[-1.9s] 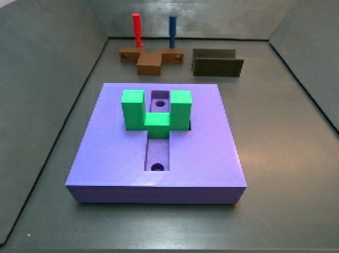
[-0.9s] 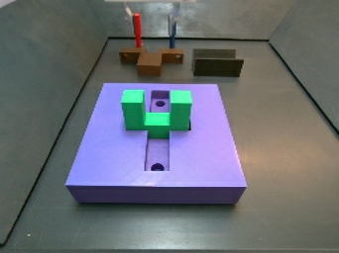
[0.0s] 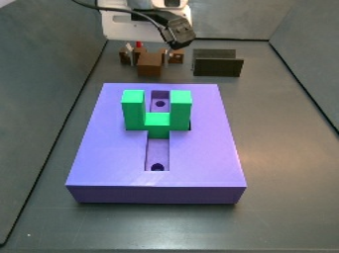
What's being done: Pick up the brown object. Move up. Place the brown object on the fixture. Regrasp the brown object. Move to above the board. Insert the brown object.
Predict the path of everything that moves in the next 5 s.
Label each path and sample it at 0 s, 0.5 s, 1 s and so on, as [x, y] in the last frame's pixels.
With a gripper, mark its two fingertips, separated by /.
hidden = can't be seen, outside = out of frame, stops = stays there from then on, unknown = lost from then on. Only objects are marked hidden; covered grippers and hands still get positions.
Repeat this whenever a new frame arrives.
brown T-shaped block: [151, 60] [151, 60] [151, 60] [150, 60] [150, 57] [151, 49] [152, 41] [158, 30] [173, 22] [188, 18] [195, 17]
gripper: [165, 66]/[134, 64] [163, 71]/[133, 68] [155, 72]/[141, 71] [156, 72]/[142, 71] [155, 72]/[142, 70] [155, 69]/[142, 68] [155, 52]/[141, 51] [163, 41]/[147, 41] [180, 29]/[164, 31] [198, 21]/[181, 23] [207, 15]/[189, 18]

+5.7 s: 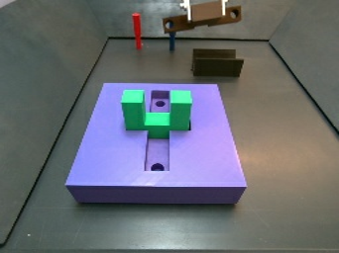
brown T-shaped block: [203, 17] [211, 21] [218, 25] [217, 30] [219, 36] [217, 45] [220, 51] [222, 52] stops
gripper: [214, 15]/[197, 18] [223, 18]/[206, 20] [232, 22]/[215, 23] [232, 26]/[215, 27] [233, 35]/[217, 35] [229, 45]/[213, 45] [232, 51]/[216, 52] [234, 53]/[219, 54] [245, 50]/[211, 52] [258, 20]/[220, 24] [262, 14]/[224, 16]

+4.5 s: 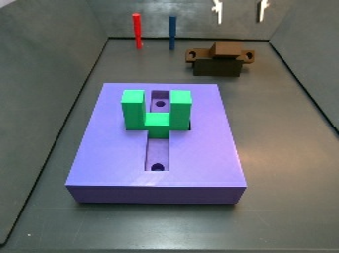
gripper: [258, 20]/[220, 24] [262, 14]/[224, 16] [261, 13]/[223, 13] [262, 12]/[224, 12] [262, 12]/[224, 12] [260, 15]/[223, 14] [254, 17]/[218, 15] [248, 20]/[213, 17] [247, 23]/[211, 21] [245, 27]/[209, 27] [243, 34]/[208, 34]

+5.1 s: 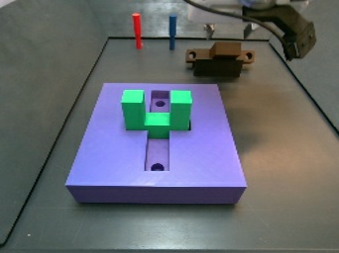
brown T-shaped block: [222, 53] [222, 53] [222, 53] [220, 53] [220, 53] [221, 45] [223, 33] [225, 20] hidden hidden hidden
gripper: [244, 35]/[209, 36] [241, 45]/[207, 45] [240, 51]/[207, 50] [238, 51]/[205, 50] [229, 50]/[214, 50] [228, 50]/[213, 49] [228, 50]/[213, 50] [233, 24]/[217, 23] outside outside outside

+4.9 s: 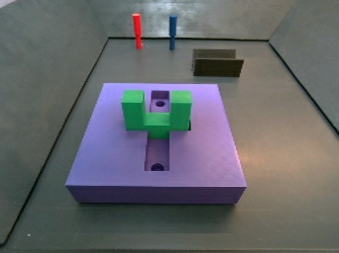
brown T-shaped block: hidden hidden [177, 1] [179, 2] [174, 16] [167, 32] [162, 51] [159, 70] [154, 84] [155, 92] [153, 101]
gripper: outside outside outside outside outside outside [167, 20]/[161, 10] [163, 42]/[163, 30] [155, 54]/[158, 42] [158, 65]/[160, 53] [156, 74]/[158, 61]

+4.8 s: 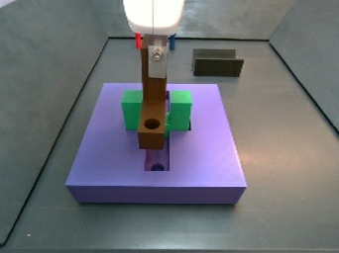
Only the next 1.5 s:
brown T-shaped block: [154, 95] [152, 108] [153, 117] [159, 121]
gripper: [157, 68]/[159, 55] [155, 82]/[157, 68] [156, 96]/[157, 81] [163, 100]/[164, 85]

